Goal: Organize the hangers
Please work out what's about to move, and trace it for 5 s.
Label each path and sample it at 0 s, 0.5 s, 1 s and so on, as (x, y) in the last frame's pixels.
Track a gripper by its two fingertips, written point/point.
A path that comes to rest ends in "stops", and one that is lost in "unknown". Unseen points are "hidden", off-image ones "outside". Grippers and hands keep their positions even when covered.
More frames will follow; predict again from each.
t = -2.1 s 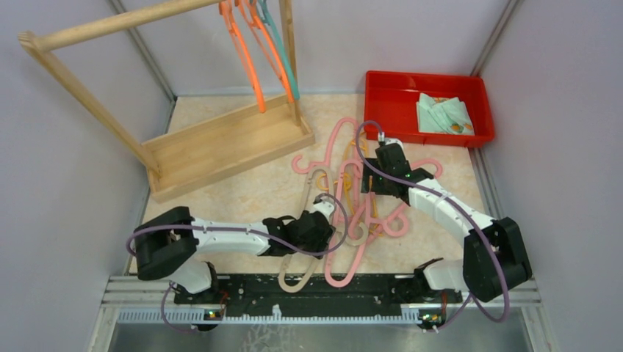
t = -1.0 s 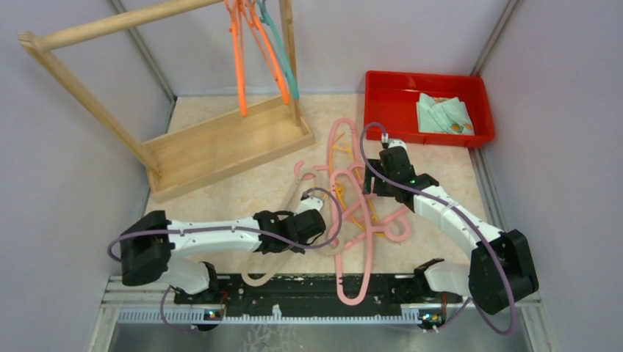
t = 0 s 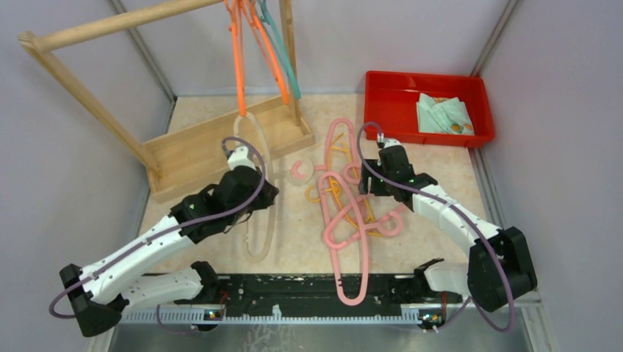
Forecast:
beige hanger: (259, 185) (231, 149) (226, 125) (221, 102) (210, 76) (199, 57) (186, 54) (177, 55) (202, 49) (226, 49) (229, 50)
orange hanger: (237, 54) (238, 54) (239, 54) (242, 54) (245, 51) (246, 49) (246, 48) (245, 46) stops
robot's left gripper: (275, 190)/(275, 190) (249, 155)/(250, 155) (241, 132)/(241, 132) (248, 111)/(248, 111) (224, 78)/(224, 77) (202, 52)/(202, 52) (191, 48)/(191, 47) (181, 50)/(181, 49) (212, 38)/(212, 38) (232, 54)/(242, 42) (211, 65)/(231, 55)
robot's right gripper: (360, 186)/(380, 186) (359, 180)/(379, 181) (359, 181)/(379, 181) (359, 181)/(379, 181) (360, 179)/(381, 180) (359, 171)/(380, 172) stops

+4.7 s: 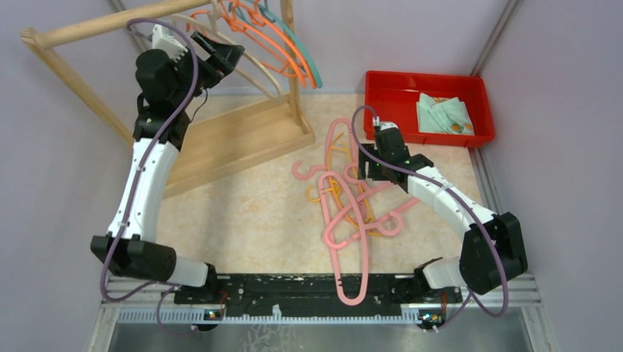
thick pink hanger: (353, 234) (353, 234) (353, 234) (349, 233) (337, 206) (321, 172) (317, 165) (315, 164) (292, 172) (251, 178) (201, 123)
robot's left gripper: (224, 61)/(242, 47) (225, 106)/(245, 99) (244, 163)/(264, 157) (252, 177)/(272, 173) (273, 180)/(292, 184) (309, 199)/(330, 209) (304, 202)/(327, 212) (315, 209)/(318, 211) (294, 225)/(298, 226) (275, 220)/(279, 220) (256, 162)/(259, 161)
robot's right gripper: (360, 172)/(381, 172) (353, 180)/(375, 179) (349, 203)/(365, 201) (351, 205)/(353, 205) (340, 173)/(342, 173) (329, 144)/(332, 145) (330, 139)/(332, 139) (330, 136)/(332, 137) (352, 137)/(368, 141) (359, 145)/(375, 149) (357, 146)/(374, 149)

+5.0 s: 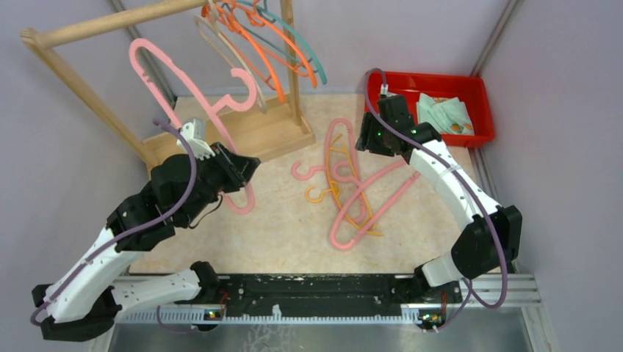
beige hanger: (231, 56) (231, 56) (230, 56) (230, 56) (230, 56) (229, 56) (230, 56) (229, 56) (229, 56) (237, 53) (258, 46)
thick pink hanger: (198, 119) (191, 95) (179, 67) (172, 55) (179, 59) (186, 62) (184, 64) (180, 65) (182, 67) (214, 60) (255, 49)
orange hanger: (248, 48) (248, 48) (248, 48) (248, 48) (248, 48) (248, 48) (248, 48) (248, 48) (248, 48) (251, 48) (267, 45)
robot's left gripper: (254, 160)/(258, 159) (247, 136)/(250, 134) (227, 85)/(230, 83) (216, 73)/(217, 70) (217, 79)/(221, 70) (206, 87)/(219, 76) (179, 94)/(202, 85) (162, 74)/(174, 69) (155, 55)/(155, 55) (194, 34)/(194, 34) (246, 31)/(249, 31)
robot's right gripper: (357, 146)/(373, 149) (358, 145)/(374, 148) (361, 144)/(377, 147) (361, 147)/(377, 150) (361, 148)/(378, 151) (357, 152)/(377, 155) (355, 156)/(376, 158) stops

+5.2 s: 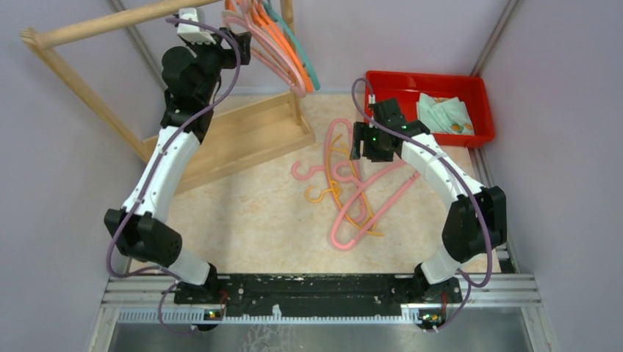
beige hanger: (268, 44) (261, 47) (262, 45) (261, 46) (260, 47) (262, 47) (263, 49) (261, 50) stops
thick pink hanger: (265, 47) (248, 51) (254, 48) (253, 49) stops
thick pink hanger: (372, 197) (372, 197) (374, 197) (380, 197) (379, 194) (369, 177) (342, 157) (329, 157) (311, 158) (284, 158) (240, 125)
robot's left gripper: (222, 33)/(248, 32) (205, 65)/(233, 66) (229, 125)/(251, 128) (245, 160)/(261, 163) (257, 179)/(270, 183) (275, 180)/(284, 186) (303, 182)/(312, 191) (310, 180)/(322, 187) (316, 179)/(322, 182) (287, 186)/(287, 186) (239, 165)/(240, 165)
robot's right gripper: (352, 158)/(372, 159) (354, 172)/(374, 173) (362, 181)/(381, 185) (366, 174)/(383, 179) (374, 174)/(376, 175) (364, 140)/(366, 141) (341, 125)/(343, 126) (324, 123)/(325, 125) (322, 123)/(323, 125) (327, 130)/(337, 138) (352, 137)/(363, 145)

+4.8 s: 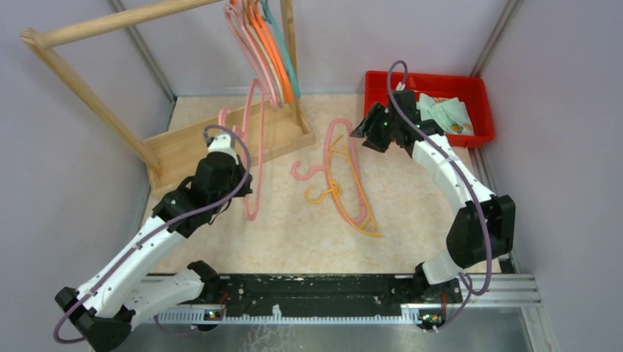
thick pink hanger: (249, 144) (221, 86) (190, 64) (205, 54) (215, 53) (221, 58) stops
robot's left gripper: (250, 177)/(250, 177) (227, 120)/(228, 120) (199, 89)/(200, 88) (203, 69)/(204, 69) (219, 68)/(226, 67) (207, 84)/(236, 81) (197, 88)/(230, 87) (211, 139)/(239, 138) (217, 163)/(243, 161) (221, 169)/(245, 167) (229, 173)/(252, 171)
robot's right gripper: (351, 135)/(362, 143) (354, 139)/(365, 146) (358, 138)/(370, 145) (361, 140)/(373, 148) (365, 140)/(376, 147) (365, 142)/(377, 150) (352, 161)/(366, 162) (331, 180)/(343, 178) (328, 178)/(338, 176) (328, 180)/(328, 180) (326, 179)/(338, 176)

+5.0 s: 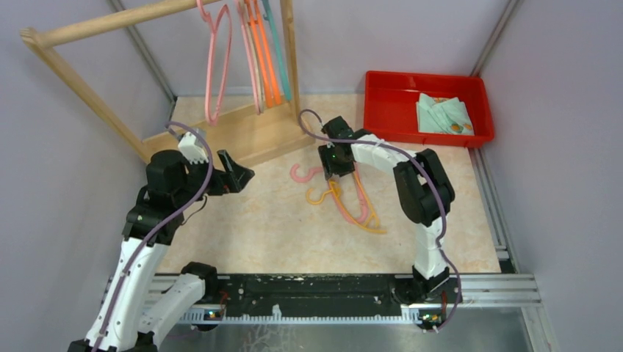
yellow hanger: (346, 190) (346, 190) (346, 190) (348, 189) (354, 187) (355, 150) (339, 115) (328, 100) (328, 92) (315, 75) (296, 43)
robot's left gripper: (229, 174)/(253, 172) (235, 179)/(258, 177) (237, 183)/(259, 181) (237, 183)/(259, 181) (238, 183)/(259, 181) (238, 183)/(260, 180) (239, 175)/(261, 173) (240, 174)/(263, 172) (239, 171)/(262, 170) stops
robot's right gripper: (326, 178)/(339, 175) (341, 199)/(353, 194) (348, 216)/(357, 212) (351, 218)/(355, 216) (352, 217)/(353, 217) (344, 163)/(345, 163) (329, 126)/(330, 126) (329, 108)/(329, 109) (336, 105)/(335, 105) (320, 89)/(320, 89) (300, 54)/(300, 54)

